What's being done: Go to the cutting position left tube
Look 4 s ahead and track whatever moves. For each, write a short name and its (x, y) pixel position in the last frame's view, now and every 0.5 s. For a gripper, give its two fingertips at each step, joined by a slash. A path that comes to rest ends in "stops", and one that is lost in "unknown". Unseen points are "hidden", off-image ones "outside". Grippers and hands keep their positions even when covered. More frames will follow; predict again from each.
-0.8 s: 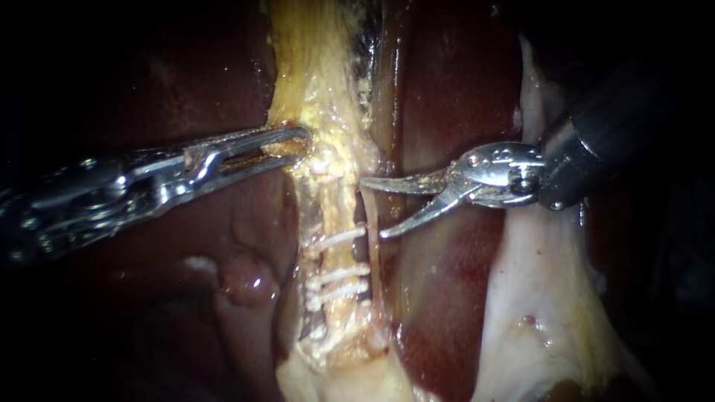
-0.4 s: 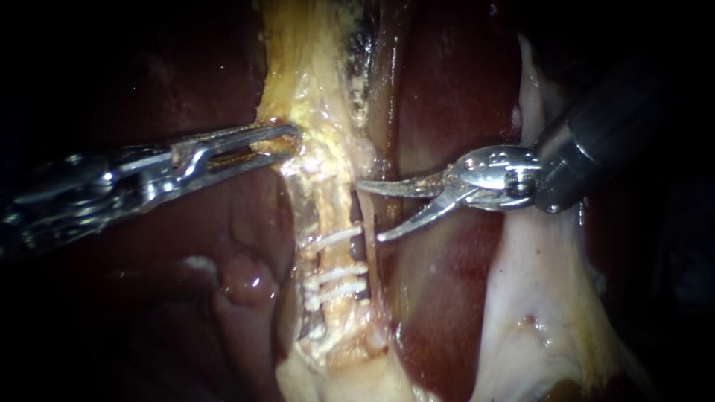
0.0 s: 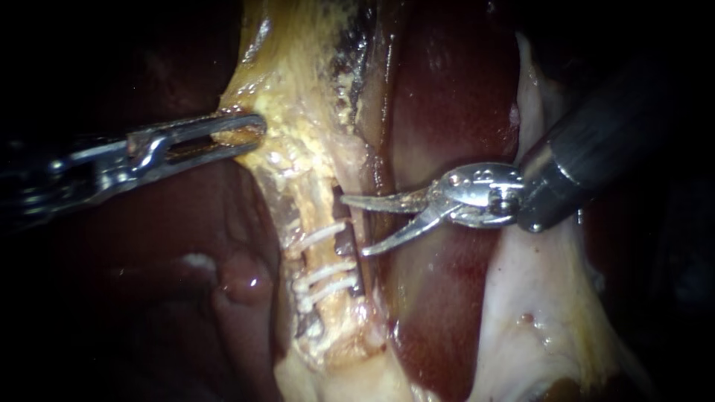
yellow gallbladder tissue with clipped tube: (317, 163) (312, 162) (308, 161) (307, 161) (306, 162) stops
left gripper: (265, 121)/(259, 143) (252, 117)/(246, 141) (242, 115)/(235, 140) (240, 117)/(234, 143) (239, 118)/(233, 144) (237, 115)/(231, 141) (236, 112)/(229, 138) (235, 108)/(228, 134) (235, 106)/(227, 132)
right gripper: (341, 198)/(362, 252) (329, 224)/(350, 273) (319, 243)/(339, 288) (317, 242)/(325, 288) (313, 246)/(305, 294) (302, 248)/(298, 290) (276, 251)/(282, 290) (247, 254)/(263, 290) (230, 256)/(251, 290)

